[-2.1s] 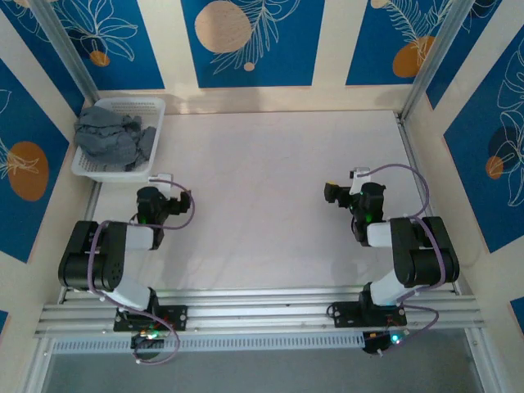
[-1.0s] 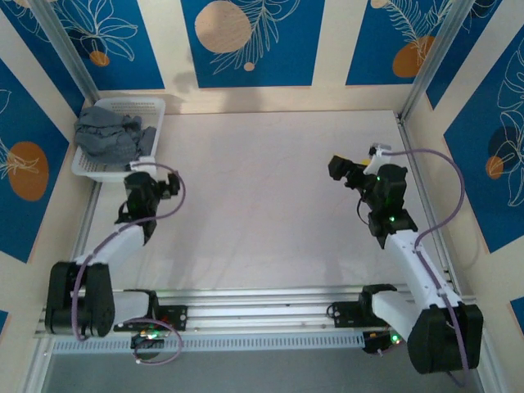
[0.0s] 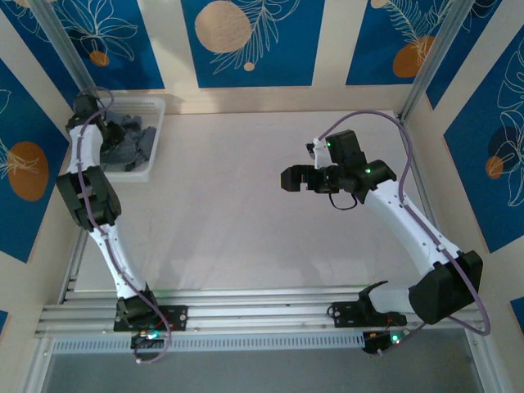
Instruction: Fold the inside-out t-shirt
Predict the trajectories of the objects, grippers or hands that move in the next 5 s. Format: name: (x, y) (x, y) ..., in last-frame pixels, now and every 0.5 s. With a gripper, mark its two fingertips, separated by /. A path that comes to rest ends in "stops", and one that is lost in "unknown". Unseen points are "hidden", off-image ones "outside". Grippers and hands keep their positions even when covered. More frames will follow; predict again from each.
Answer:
grey t-shirt: (114, 139) (114, 139) (114, 139) (116, 140) (144, 132) (192, 131) (217, 161) (241, 191) (248, 204) (244, 202) (246, 189)
robot's left gripper: (120, 143)/(122, 141) (98, 107)/(108, 98) (110, 143)/(130, 126) (122, 147)/(123, 146) (114, 67)/(114, 66) (194, 108)/(210, 103) (194, 174)/(214, 169) (197, 232)/(212, 228) (200, 216)/(200, 216) (179, 206)/(179, 206) (154, 192)/(154, 192)
robot's right gripper: (283, 182)/(308, 182) (282, 174)/(306, 176) (285, 182)/(310, 184) (287, 178)/(312, 180) (288, 172)/(312, 175) (299, 169)/(323, 176) (293, 186)/(314, 196) (285, 211)/(288, 212) (296, 194)/(302, 196) (282, 213)/(282, 213) (322, 165)/(323, 165)

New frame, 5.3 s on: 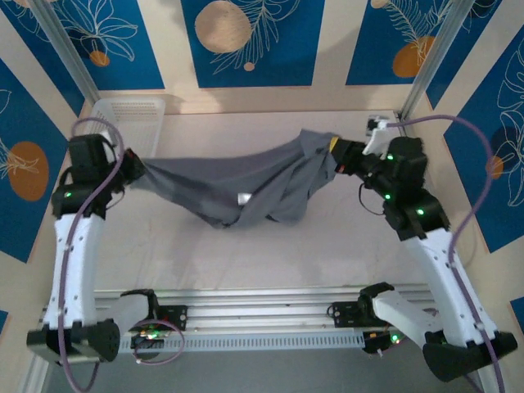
grey t-shirt: (246, 182) (242, 172) (250, 210) (251, 214) (251, 214) (262, 200) (317, 140) (355, 148) (305, 244) stops
robot's left gripper: (138, 163)/(138, 163) (112, 111)/(112, 111) (173, 140)/(184, 136) (207, 216)/(215, 212) (212, 240)/(220, 235) (218, 207)/(218, 207) (244, 111)/(244, 111) (209, 140)/(209, 140) (178, 179)/(201, 173) (259, 170)/(281, 174) (267, 168)/(280, 168)
robot's right gripper: (335, 140)/(335, 140) (363, 108)/(364, 108) (331, 179)/(331, 179) (327, 185)/(327, 185) (326, 186)/(326, 186) (330, 176)/(330, 176) (431, 64)/(432, 65) outside (306, 83)/(324, 91) (379, 178)/(395, 199) (380, 220)/(383, 242)

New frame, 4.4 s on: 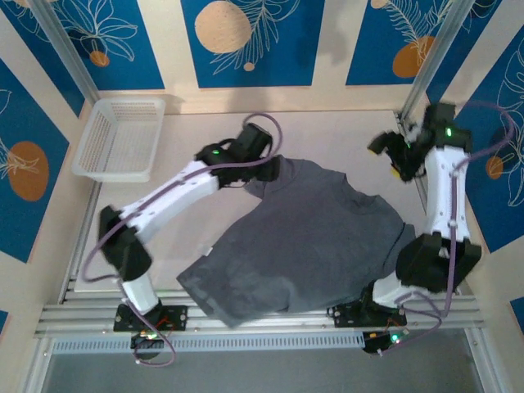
grey t-shirt: (302, 245) (302, 245) (291, 235) (259, 219) (243, 213) (244, 212) (248, 205) (251, 199) stops
robot's left gripper: (253, 165)/(272, 167) (261, 169)/(280, 169) (265, 165)/(265, 165) (182, 140)/(183, 139) (211, 160)/(211, 160) (215, 181)/(215, 181) (235, 152)/(235, 152) (226, 144)/(230, 142) (190, 149)/(204, 144) (186, 229)/(202, 225) (189, 242)/(205, 237)
robot's right gripper: (371, 150)/(390, 168) (382, 218)/(387, 243) (373, 215)/(373, 215) (323, 136)/(326, 139) (297, 178)/(297, 178) (309, 181)/(309, 181) (323, 151)/(323, 151) (331, 135)/(332, 136) (333, 151)/(338, 154) (292, 241)/(303, 249) (290, 239)/(300, 246)

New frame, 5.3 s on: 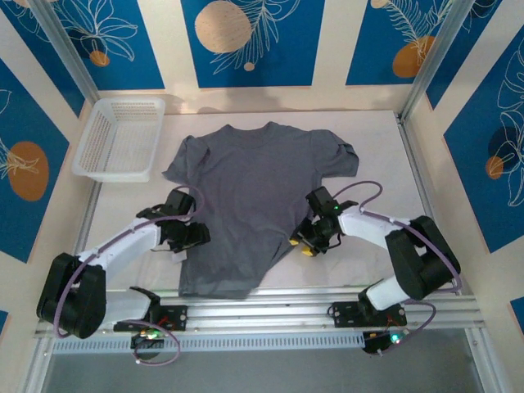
grey t-shirt: (251, 199) (251, 199) (260, 197) (262, 195) (264, 192) (264, 190) (264, 190) (265, 188) (271, 181) (276, 175) (279, 168)
robot's left gripper: (190, 245)/(206, 240) (192, 244)/(200, 242) (188, 223)/(188, 223) (238, 208)/(248, 210) (254, 215)/(265, 222) (251, 220)/(262, 227) (280, 220)/(299, 240) (260, 212)/(261, 212) (268, 198)/(268, 198) (275, 175)/(275, 175) (285, 144)/(286, 144)
robot's right gripper: (293, 242)/(302, 249) (296, 237)/(297, 238) (336, 200)/(336, 200) (342, 185)/(350, 192) (322, 240)/(333, 249) (323, 227)/(323, 228) (313, 204)/(313, 204) (322, 199)/(322, 199) (288, 211)/(299, 204) (281, 198)/(281, 198) (277, 144)/(278, 144)

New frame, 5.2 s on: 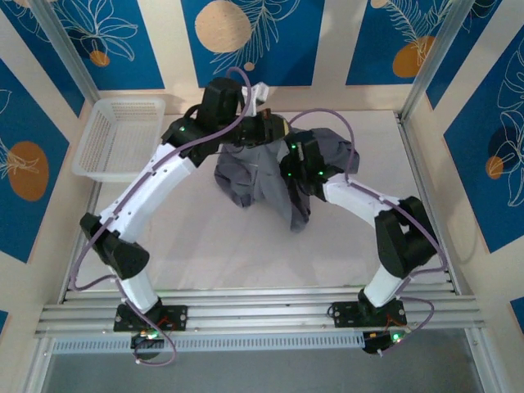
grey t-shirt: (280, 166) (280, 162) (276, 155) (273, 150) (271, 160) (260, 173) (263, 178) (287, 167) (289, 166) (283, 169) (271, 173)
robot's left gripper: (288, 131)/(288, 131) (310, 97)/(311, 97) (334, 110)/(334, 110) (347, 111)/(347, 111) (346, 121)/(347, 121) (339, 128)/(340, 128) (251, 114)/(252, 114) (212, 189)/(213, 188) (215, 132)/(238, 131) (270, 132)/(277, 136) (269, 134)/(269, 134)
robot's right gripper: (263, 158)/(263, 158) (249, 167)/(249, 167) (241, 177)/(241, 177) (235, 161)/(235, 161) (240, 183)/(263, 180) (233, 205)/(252, 196) (247, 218)/(247, 218) (258, 176)/(258, 176) (248, 160)/(248, 160) (244, 178)/(244, 178) (242, 181)/(242, 181)

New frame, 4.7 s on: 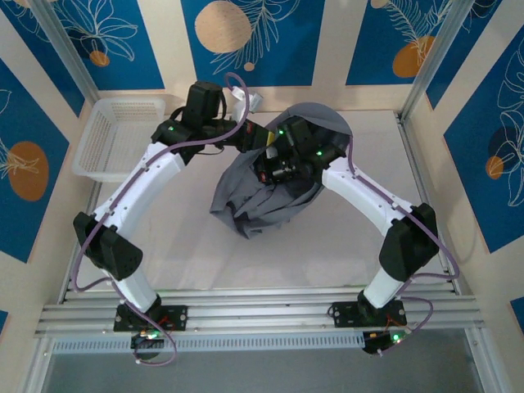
grey t-shirt: (281, 170) (262, 176) (260, 183) (286, 180) (298, 185) (288, 193) (290, 200) (286, 201) (290, 191) (293, 181) (278, 195)
robot's left gripper: (274, 138)/(274, 138) (244, 112)/(244, 112) (225, 170)/(225, 170) (194, 175)/(203, 171) (271, 177)/(286, 175) (211, 188)/(220, 183) (242, 170)/(265, 169) (239, 190)/(264, 190) (267, 198)/(274, 198) (232, 144)/(232, 144) (212, 189)/(212, 188)
robot's right gripper: (242, 179)/(242, 179) (236, 194)/(236, 194) (253, 172)/(253, 172) (300, 134)/(300, 134) (285, 145)/(285, 145) (308, 146)/(308, 146) (286, 174)/(286, 174) (281, 210)/(295, 213) (294, 200)/(294, 200) (337, 169)/(337, 169) (310, 184)/(321, 190)

